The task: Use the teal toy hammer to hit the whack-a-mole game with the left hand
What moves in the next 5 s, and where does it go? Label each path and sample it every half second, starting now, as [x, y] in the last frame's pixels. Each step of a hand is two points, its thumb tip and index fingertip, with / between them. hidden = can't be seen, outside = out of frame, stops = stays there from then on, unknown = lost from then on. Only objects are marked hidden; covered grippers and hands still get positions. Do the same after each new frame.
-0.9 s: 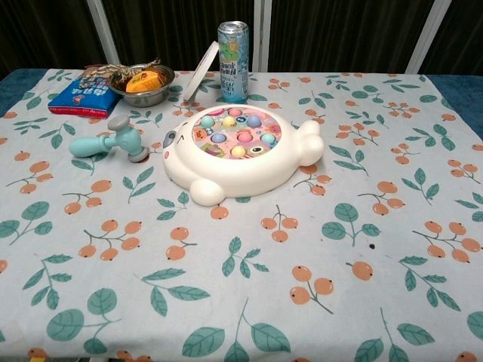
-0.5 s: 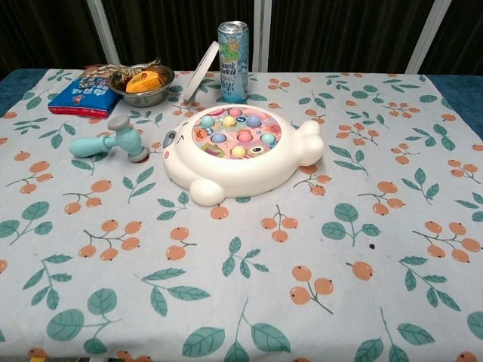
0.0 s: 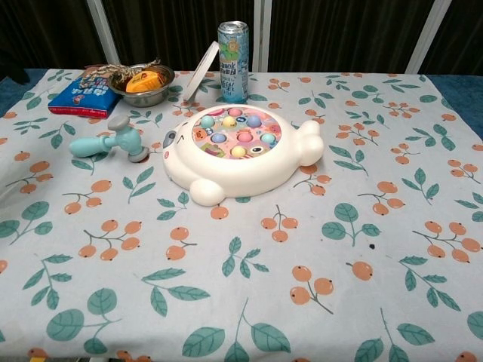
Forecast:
teal toy hammer: [112, 142] [112, 142] [112, 142] [112, 142] [112, 142] [112, 142] [115, 135] [129, 110] [182, 96] [203, 103] [202, 104]
left robot hand: [0, 113]/[28, 82] [62, 139]/[81, 105] [105, 154]/[111, 129] [111, 153]/[111, 135] [114, 152]/[112, 136] [115, 151]/[112, 137] [119, 144]/[117, 131] [135, 119]/[135, 103] [183, 108]/[184, 91] [206, 114]/[208, 99] [204, 115]/[206, 100]

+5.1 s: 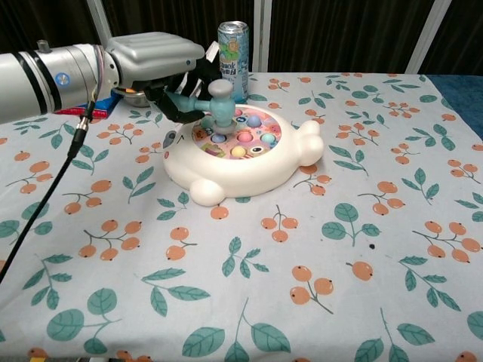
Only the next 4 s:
teal toy hammer: [202, 104] [192, 96] [187, 96] [186, 102] [161, 83] [116, 121] [102, 140] stops
left robot hand: [204, 115]/[205, 100] [198, 103]/[199, 90] [194, 104]/[195, 90] [193, 111]/[193, 96] [168, 93]/[166, 78] [123, 130]/[122, 114] [107, 150]/[116, 133] [103, 154]/[125, 126] [97, 152]/[133, 107]

